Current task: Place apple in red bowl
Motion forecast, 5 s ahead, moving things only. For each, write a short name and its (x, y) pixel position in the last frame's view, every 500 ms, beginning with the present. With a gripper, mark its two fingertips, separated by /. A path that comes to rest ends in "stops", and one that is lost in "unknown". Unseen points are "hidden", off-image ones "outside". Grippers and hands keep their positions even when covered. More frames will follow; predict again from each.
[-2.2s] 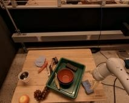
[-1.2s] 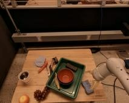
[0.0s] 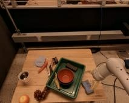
robot's right gripper: (86, 74)/(91, 89) (83, 74)/(90, 90) (77, 76)/(86, 94) (71, 80)/(81, 98) (63, 86)/(75, 102) (59, 89)/outside (59, 89)/outside (57, 87)/(71, 101) (57, 87)/(71, 101) (57, 86)/(71, 101) (61, 78)/(70, 95)

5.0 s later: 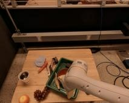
robot's right gripper: (61, 78)/(70, 95) (62, 70)/(62, 87) (61, 68)/(58, 84) (59, 68)/(55, 84) (43, 67)/(37, 84) (24, 74)/(17, 92) (21, 76)/(15, 95) (25, 81)/(18, 100) (25, 84)/(19, 102) (24, 86)/outside (24, 88)/outside

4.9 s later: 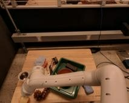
red-yellow apple: (24, 99) (24, 99) (24, 99) (24, 99) (24, 99) (24, 100) (24, 100) (23, 95) (28, 84) (46, 79) (57, 79)
robot's right gripper: (24, 87)/outside (23, 91)/outside (23, 91)/outside (26, 92)/outside (25, 91)/outside (23, 94)/outside (23, 99)/(23, 102) (23, 96)/(23, 97) (27, 84)/(27, 85) (46, 80)/(46, 82) (59, 81)/(59, 82)

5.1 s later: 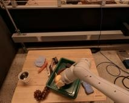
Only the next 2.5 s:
red-yellow apple: (60, 79) (62, 78) (63, 76) (64, 73) (65, 73) (67, 74)
robot's right gripper: (59, 81)/(59, 82) (59, 80)/(59, 81) (65, 77)/(65, 78) (64, 73)/(63, 75) (67, 71)/(62, 79) (69, 70)/(63, 80)

